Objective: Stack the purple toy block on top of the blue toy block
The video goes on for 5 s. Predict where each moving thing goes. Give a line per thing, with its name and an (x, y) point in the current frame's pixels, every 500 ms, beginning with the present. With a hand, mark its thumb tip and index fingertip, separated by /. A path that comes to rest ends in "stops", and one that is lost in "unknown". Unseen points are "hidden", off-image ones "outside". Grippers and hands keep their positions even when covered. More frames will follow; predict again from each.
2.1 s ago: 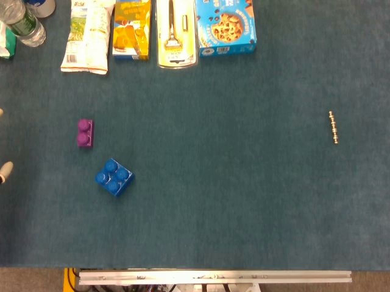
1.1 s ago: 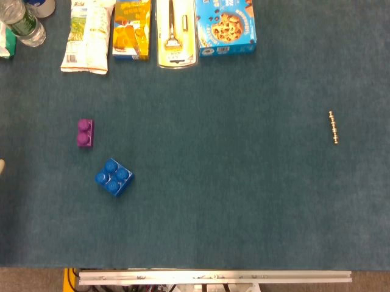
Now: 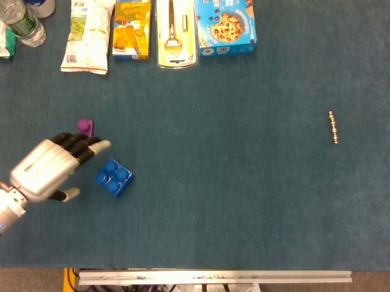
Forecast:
blue toy block: (115, 177) (115, 177) (115, 177) (114, 178) (115, 178) (132, 160) (147, 143) (148, 133) stops
five-fingered robot hand: (78, 190)/(109, 144) (89, 196)/(126, 156) (95, 197)/(128, 159) (100, 196)/(127, 164) (105, 191)/(126, 165) (123, 173)/(143, 146) (138, 156)/(159, 131) (135, 146)/(157, 118) (115, 141)/(141, 107) (93, 130)/(113, 105) (83, 124)/(99, 112)

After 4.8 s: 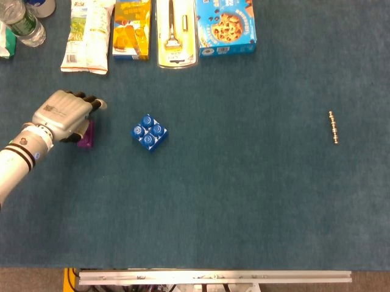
purple toy block: (85, 133) (84, 135) (77, 145) (73, 151) (73, 151) (71, 154) (67, 157) stops
five-fingered robot hand: (87, 122)/(104, 108) (77, 129)/(91, 118) (64, 139)/(77, 129) (62, 140)/(75, 130) (71, 141)/(84, 133) (60, 148)/(73, 140) (51, 153)/(64, 146) (54, 158)/(65, 143) (58, 165)/(68, 145) (60, 169)/(70, 144) (61, 170)/(69, 146)

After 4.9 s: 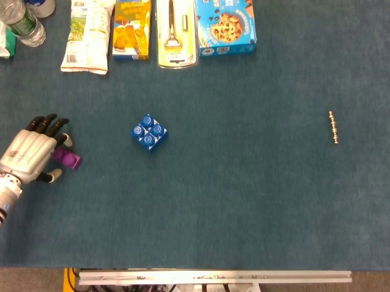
purple toy block: (66, 158) (66, 158) (66, 159) (69, 156) (88, 145) (117, 141) (134, 138) (142, 135) stops
five-fingered robot hand: (61, 171)/(69, 145) (64, 168)/(69, 148) (66, 168)/(69, 151) (70, 164)/(72, 147) (88, 155)/(92, 137) (115, 150)/(122, 132) (131, 147)/(139, 130) (139, 143)/(146, 127) stops

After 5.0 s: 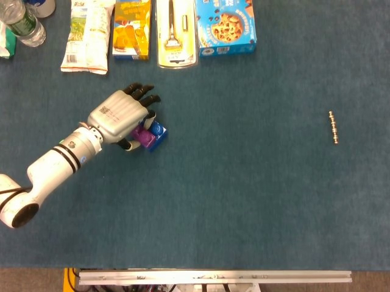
five-fingered robot hand: (140, 144)/(146, 128) (140, 145)/(153, 125) (133, 140)/(152, 113) (154, 152)/(165, 108) (174, 155)/(181, 105) (183, 152)/(192, 106) (184, 156)/(194, 110) (180, 156)/(189, 111) (178, 155)/(187, 108) (148, 137)/(152, 80) (95, 125)/(87, 59)

